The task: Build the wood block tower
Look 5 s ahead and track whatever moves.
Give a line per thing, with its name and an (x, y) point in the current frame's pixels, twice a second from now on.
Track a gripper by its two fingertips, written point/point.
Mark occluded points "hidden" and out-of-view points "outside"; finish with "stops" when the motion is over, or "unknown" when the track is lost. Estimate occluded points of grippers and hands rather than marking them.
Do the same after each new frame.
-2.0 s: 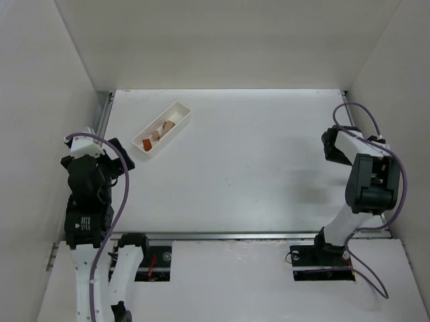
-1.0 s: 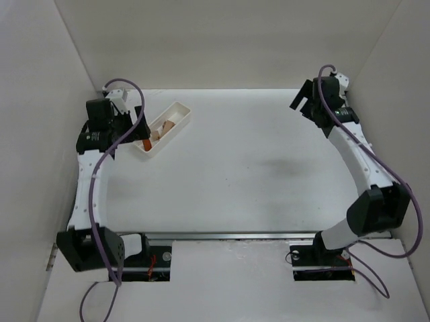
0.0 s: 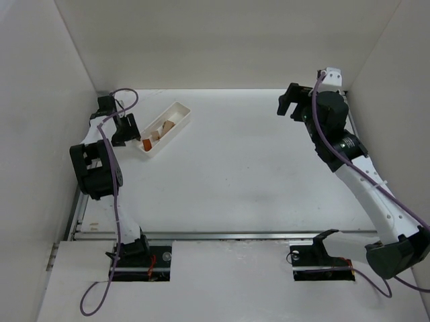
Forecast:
white rectangular tray: (162, 129) (162, 129) (159, 127) (158, 121) (162, 119) (177, 120) (193, 127) (198, 130) (184, 128) (164, 139) (167, 141)
red-brown triangular block: (146, 144) (144, 144) (139, 136) (145, 122) (172, 121) hidden hidden (241, 157) (241, 157) (241, 157) hidden
small wooden cube: (155, 135) (153, 135) (152, 130) (155, 121) hidden hidden hidden hidden (218, 157) (218, 157) hidden
long light wooden block: (161, 135) (159, 135) (157, 132) (163, 127) (169, 125) (176, 129) (187, 135) hidden (195, 174) stops
medium brown wooden block: (167, 127) (166, 128) (168, 128) (177, 127) (175, 123) hidden (185, 129) hidden (214, 172) stops
robot's left gripper: (127, 144)/(139, 140) (135, 146)/(137, 145) (121, 128)/(124, 128) (124, 110)/(126, 111) (141, 92)/(143, 93) (171, 97)/(172, 98) (194, 110)/(194, 111) (192, 106)/(193, 107) (146, 105)/(148, 106) (137, 141)/(138, 141) (135, 150)/(142, 148)
robot's right gripper: (281, 97)/(307, 100) (282, 98)/(309, 102) (276, 100)/(302, 103) (268, 108)/(294, 109) (272, 113)/(298, 115) (279, 116)/(305, 119) (281, 119)/(307, 122) (283, 121)/(308, 124) (260, 132)/(283, 131) (241, 148)/(262, 144) (200, 172)/(216, 160)

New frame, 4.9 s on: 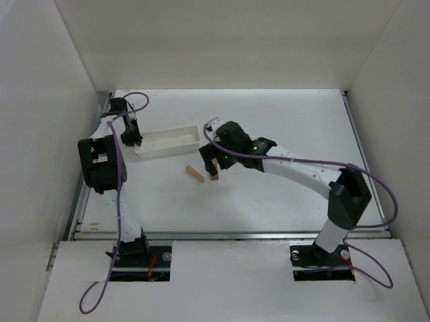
long light wooden block: (195, 174) (195, 174) (195, 174) hidden (237, 177) (240, 183) (243, 179) (239, 182) (237, 186) (237, 186) hidden
robot's left gripper: (137, 146)/(140, 145) (128, 149)/(143, 145) (119, 135)/(136, 132) (116, 133)/(135, 130) (119, 132)/(137, 130) (118, 133)/(137, 131) (119, 133)/(137, 132) (122, 130)/(141, 130) (153, 130)/(168, 145) (226, 148)/(220, 172) (248, 178)/(233, 191)
robot's right gripper: (207, 169)/(224, 156) (192, 179)/(198, 172) (196, 174)/(197, 174) (222, 171)/(223, 170) (245, 182)/(249, 179) (226, 176)/(242, 168) (238, 186)/(251, 180) (239, 182)/(245, 177) (234, 189)/(246, 175) (278, 138)/(301, 144) (282, 132)/(303, 139)

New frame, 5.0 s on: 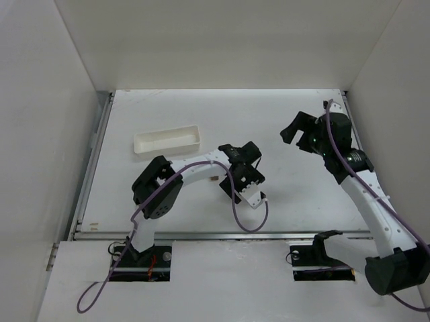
long light wooden block: hidden (237, 186) (237, 184) (242, 181) (244, 177) stops
robot's left gripper: (248, 178)/(233, 191) (246, 183)/(234, 194) (241, 182)/(236, 189) (246, 178)/(245, 184) (246, 175)/(248, 181) (245, 173)/(247, 179) (246, 171)/(247, 179) (244, 171)/(246, 188) (220, 134)/(234, 149) (200, 164)/(220, 166) (205, 169)/(219, 169)
robot's right gripper: (282, 132)/(303, 139) (281, 136)/(302, 141) (284, 134)/(305, 139) (287, 133)/(309, 138) (287, 133)/(309, 137) (288, 133)/(310, 137) (288, 133)/(310, 137) (289, 133)/(311, 137) (284, 134)/(305, 137) (276, 138)/(297, 142) (278, 138)/(300, 143)

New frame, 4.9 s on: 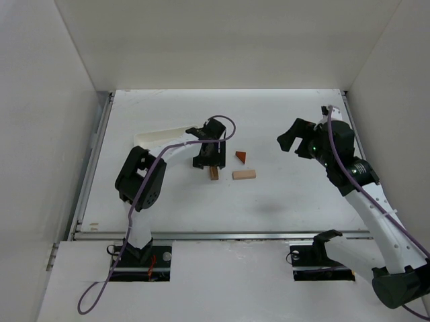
medium brown wooden block: (214, 172) (214, 172) (210, 170) (228, 167) (242, 167) (244, 170) (245, 172) hidden hidden hidden hidden
robot's left gripper: (204, 168)/(220, 168) (211, 174)/(218, 174) (207, 171)/(214, 172) (228, 157)/(230, 163) (242, 165)/(241, 171) (246, 171)/(245, 176) stops
robot's right gripper: (279, 137)/(300, 143) (278, 138)/(299, 144) (277, 139)/(299, 144) (277, 139)/(299, 144) (299, 128)/(323, 137) (303, 130)/(327, 139) (301, 133)/(325, 142) (291, 140)/(314, 148) stops

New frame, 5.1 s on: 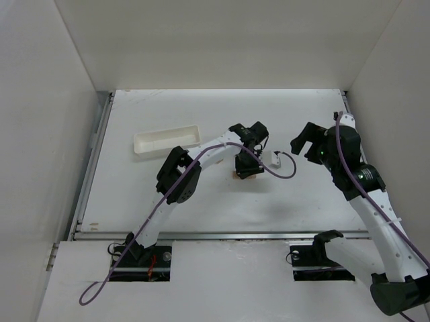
robot's left gripper: (244, 173)/(244, 179) (246, 169)/(246, 175) (245, 172)/(245, 177) (244, 172)/(245, 178) (244, 172)/(244, 178) (244, 172)/(244, 178) (243, 170)/(244, 180) (242, 168)/(243, 183) (244, 159)/(245, 176) (225, 132)/(232, 146) (196, 143)/(208, 151)
robot's right gripper: (293, 141)/(316, 149) (293, 141)/(316, 149) (293, 141)/(316, 149) (293, 141)/(316, 149) (293, 141)/(316, 149) (293, 141)/(316, 149) (294, 141)/(317, 149) (294, 141)/(316, 149) (294, 139)/(317, 147) (293, 124)/(315, 131) (254, 167)/(274, 162)

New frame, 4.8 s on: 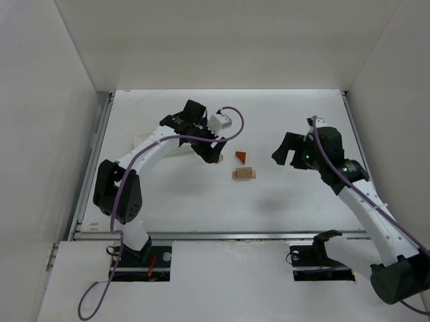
small wooden cube: (218, 157) (218, 157) (218, 157) (218, 157) (218, 157) hidden hidden (233, 142) (240, 152) (247, 163) hidden
robot's left gripper: (206, 148)/(217, 160) (194, 139)/(207, 147) (191, 136)/(205, 144) (212, 143)/(221, 153) (218, 150)/(226, 159) (217, 154)/(223, 161) (217, 158)/(221, 162) (223, 149)/(226, 153) (240, 153)/(242, 159) (244, 162)/(246, 167) (243, 164)/(245, 170)
robot's right gripper: (272, 155)/(293, 158) (240, 177)/(257, 164) (233, 183)/(246, 167) (276, 135)/(301, 134) (292, 129)/(316, 133) (291, 131)/(315, 135) (292, 131)/(316, 135) (290, 132)/(314, 135) (305, 122)/(331, 128) (311, 120)/(338, 126) (312, 121)/(338, 127)

